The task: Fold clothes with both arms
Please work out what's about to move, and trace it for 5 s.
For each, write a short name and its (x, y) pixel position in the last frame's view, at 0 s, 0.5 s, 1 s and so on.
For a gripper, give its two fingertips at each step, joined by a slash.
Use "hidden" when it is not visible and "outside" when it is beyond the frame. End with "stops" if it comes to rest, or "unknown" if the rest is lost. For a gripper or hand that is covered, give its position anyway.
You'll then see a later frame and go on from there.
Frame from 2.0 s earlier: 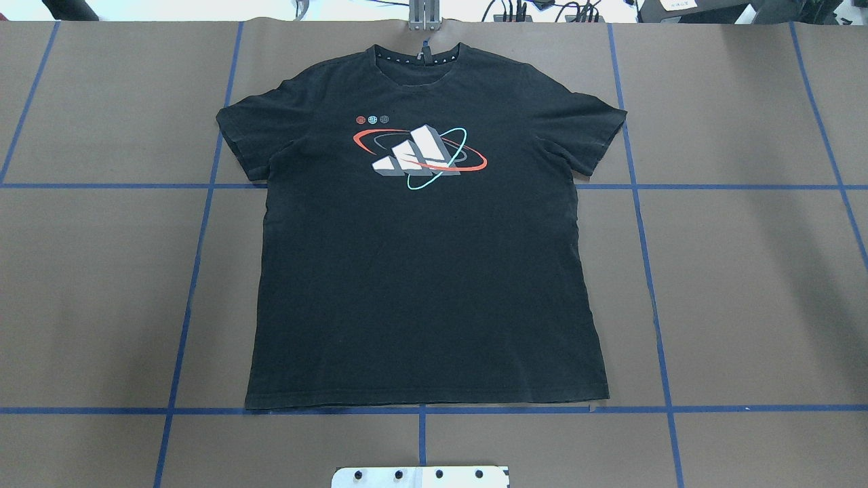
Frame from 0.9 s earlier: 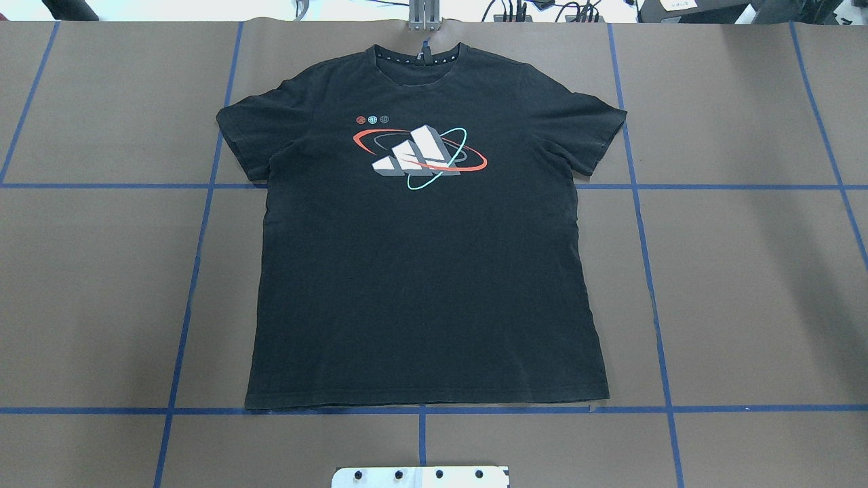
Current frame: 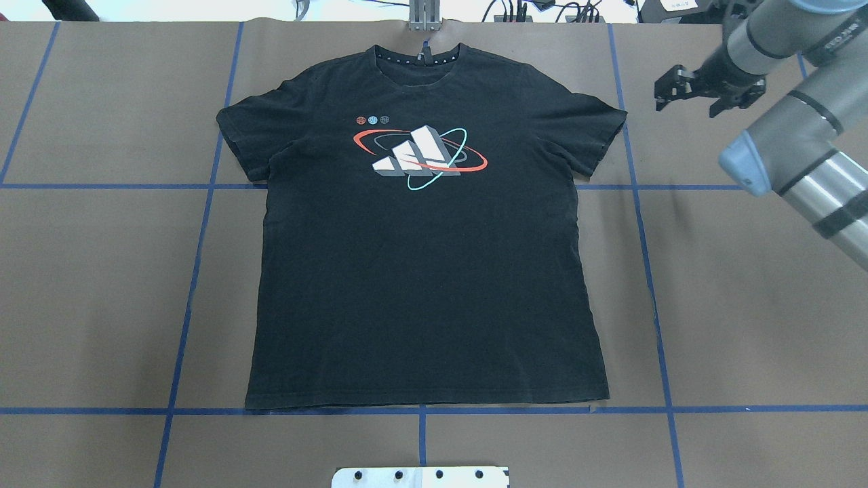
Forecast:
robot's left gripper: outside outside outside outside outside outside outside outside outside (39, 107)/(80, 114) (137, 105)/(177, 111)
robot's right gripper: (662, 110)/(711, 116) (609, 87)/(646, 98) (601, 92)/(635, 104) (609, 105)/(642, 116) (612, 113)/(638, 122) (617, 113)/(617, 113) (572, 104)/(572, 104) (517, 116)/(517, 116) (495, 117)/(496, 117) (450, 111)/(478, 128) (464, 131)/(506, 156)

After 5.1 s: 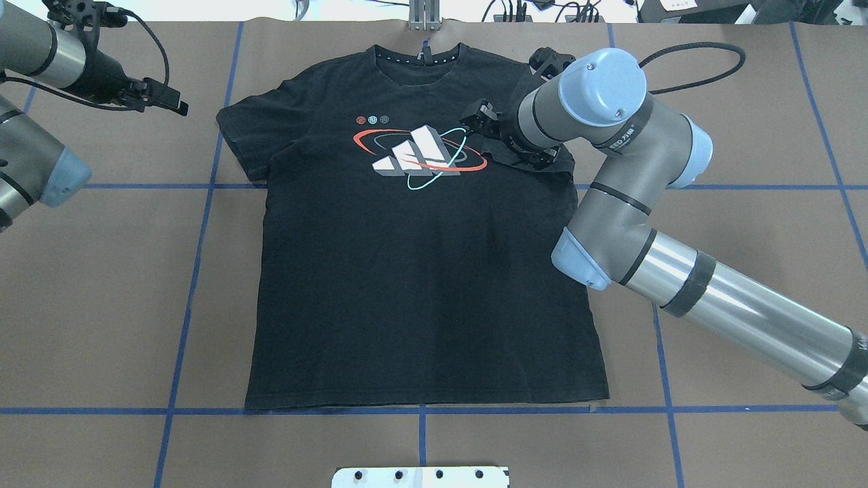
robot's left gripper: (147, 108)/(187, 111) (181, 113)/(216, 110) (207, 116)/(236, 114) (214, 117)/(234, 116) (215, 120)/(233, 119) (220, 121)/(234, 120) (228, 101)/(228, 101) (262, 83)/(262, 83) (326, 85)/(326, 85) (349, 92)/(351, 91) (346, 100)/(367, 90)
robot's right gripper: (469, 134)/(511, 159) (475, 136)/(517, 162) (481, 139)/(524, 164) (486, 141)/(528, 167) (486, 142)/(528, 168) (487, 143)/(529, 168) (486, 143)/(528, 169) (487, 144)/(529, 169) (487, 145)/(530, 170) stops

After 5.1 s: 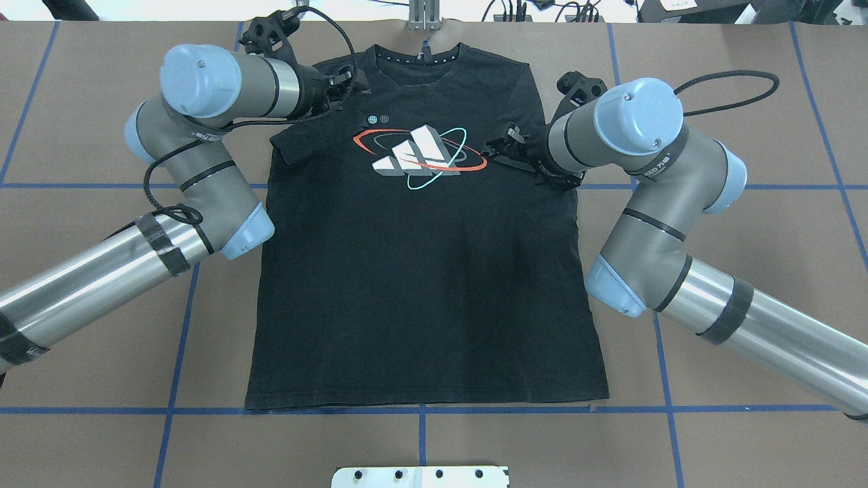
black T-shirt: (423, 236) (423, 236) (423, 236) (423, 236) (423, 236) (423, 236) (423, 236) (423, 236) (425, 238) (432, 248) (446, 267)
robot's left gripper: (343, 104)/(366, 92) (324, 129)/(353, 114) (311, 137)/(344, 121) (312, 136)/(345, 120) (310, 138)/(343, 122) (309, 136)/(342, 119) (309, 135)/(342, 118) (309, 136)/(342, 118) (308, 139)/(341, 122) (321, 211)/(359, 185) (291, 322)/(335, 300)
robot's right gripper: (495, 157)/(537, 182) (535, 235)/(576, 263) (580, 324)/(616, 358) (583, 362)/(616, 393) (585, 375)/(617, 403) (591, 381)/(619, 406) (597, 389)/(609, 400) (598, 390)/(613, 404) (607, 397)/(607, 397) (631, 415)/(631, 415) (640, 449)/(640, 449)

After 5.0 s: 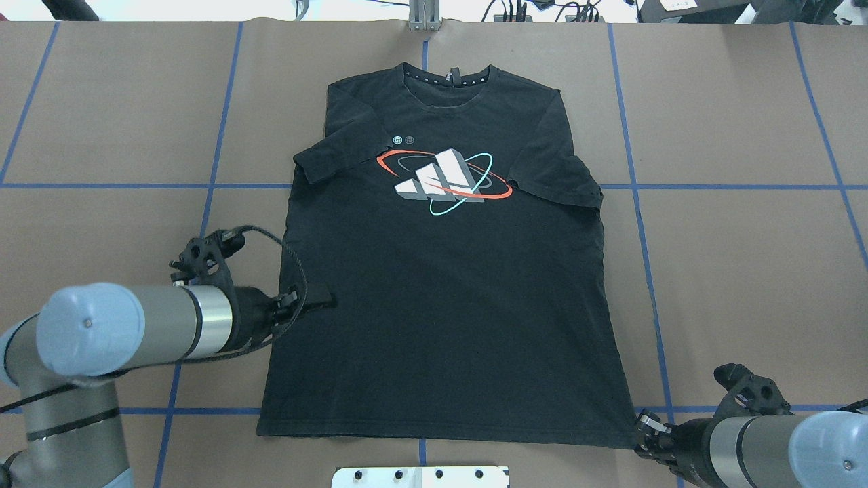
black T-shirt: (446, 267) (446, 268) (446, 268) (446, 268) (446, 268) (446, 268) (446, 268) (446, 269) (447, 256) (447, 233) (445, 205)
robot's left gripper: (294, 318)/(337, 296) (263, 412)/(307, 388) (250, 428)/(289, 406) (253, 431)/(287, 411) (256, 433)/(286, 414) (256, 437)/(285, 419) (269, 431)/(275, 427) (270, 435)/(271, 435) (274, 451)/(275, 450) (284, 348)/(285, 347) (268, 220)/(269, 220)
robot's right gripper: (640, 448)/(640, 448) (638, 453)/(638, 453) (638, 453)/(638, 453) (638, 452)/(638, 452) (638, 451)/(638, 451) (638, 450)/(638, 450) (638, 450)/(638, 450) (639, 450)/(639, 450) (648, 444)/(648, 444) (643, 358)/(643, 358) (643, 226)/(643, 226)

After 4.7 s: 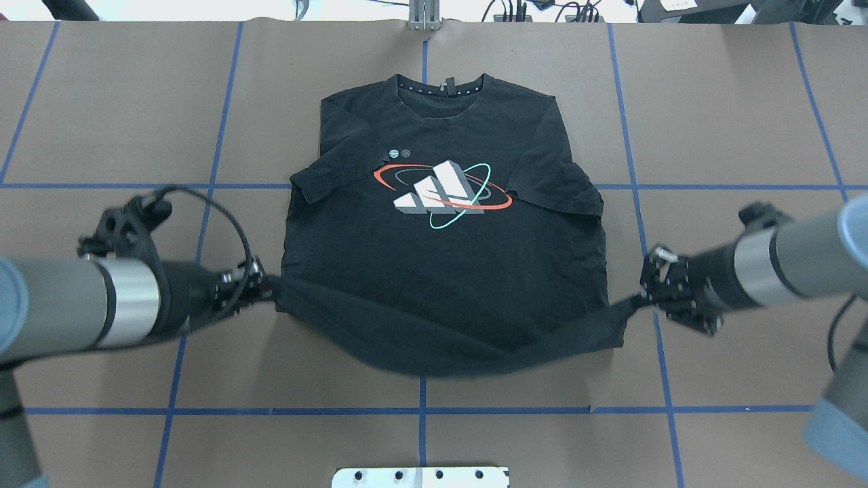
black T-shirt: (448, 224) (444, 193) (442, 178) (437, 169) stops
robot's left gripper: (277, 290)/(278, 289) (261, 189)/(262, 188) (254, 132)/(254, 131) (262, 95)/(263, 94) (267, 96)/(268, 96) (264, 94)/(274, 89) (256, 88)/(279, 76) (257, 85)/(279, 72) stops
robot's right gripper: (636, 301)/(636, 301) (652, 188)/(652, 188) (649, 132)/(649, 132) (625, 95)/(625, 95) (603, 102)/(603, 102) (586, 100)/(596, 106) (571, 93)/(599, 113) (582, 154)/(610, 182) (572, 193)/(597, 223) (569, 208)/(592, 233) (590, 226)/(591, 227)

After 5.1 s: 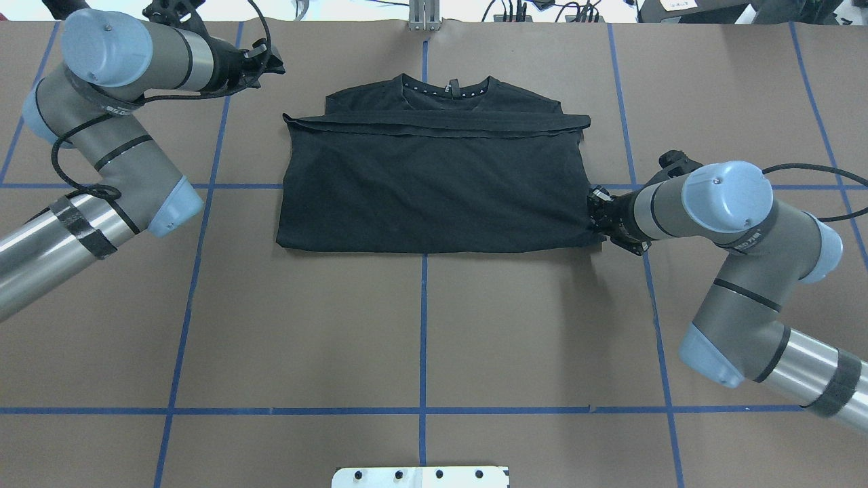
black T-shirt: (441, 171) (473, 206) (518, 301) (518, 302) (517, 303) (518, 304) (518, 304) (504, 295) (461, 267) (434, 231) (426, 209)
robot's left gripper: (259, 82)/(282, 68) (261, 79)/(284, 66) (267, 83)/(290, 70) (287, 117)/(311, 103) (315, 226)/(341, 216) (315, 258)/(339, 250) (327, 256)/(332, 254) (325, 238)/(325, 238) (308, 156)/(309, 156) (336, 79)/(336, 79) (334, 56)/(335, 55)
robot's right gripper: (595, 229)/(596, 230) (611, 291)/(612, 293) (591, 467)/(599, 472) (569, 478)/outside (570, 399)/(620, 439) (571, 387)/(619, 427) (572, 383)/(620, 423) (573, 380)/(621, 420) (582, 364)/(630, 406) (592, 337)/(638, 382) (575, 302)/(617, 347)

